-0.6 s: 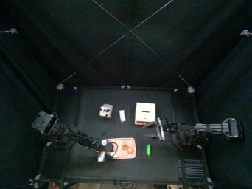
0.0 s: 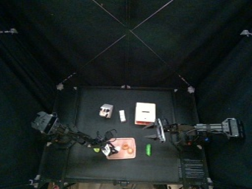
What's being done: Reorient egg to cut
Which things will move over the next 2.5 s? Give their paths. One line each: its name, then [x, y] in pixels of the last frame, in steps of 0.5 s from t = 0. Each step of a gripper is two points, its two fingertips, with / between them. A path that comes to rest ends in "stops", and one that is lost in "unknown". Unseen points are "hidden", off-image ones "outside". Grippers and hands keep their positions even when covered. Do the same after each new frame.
white egg: [117, 149] [115, 146] [111, 149] [111, 151] [112, 152] [111, 153]
left gripper: [118, 152]/[115, 147] [116, 148]/[115, 147] [114, 151]/[112, 150] stops

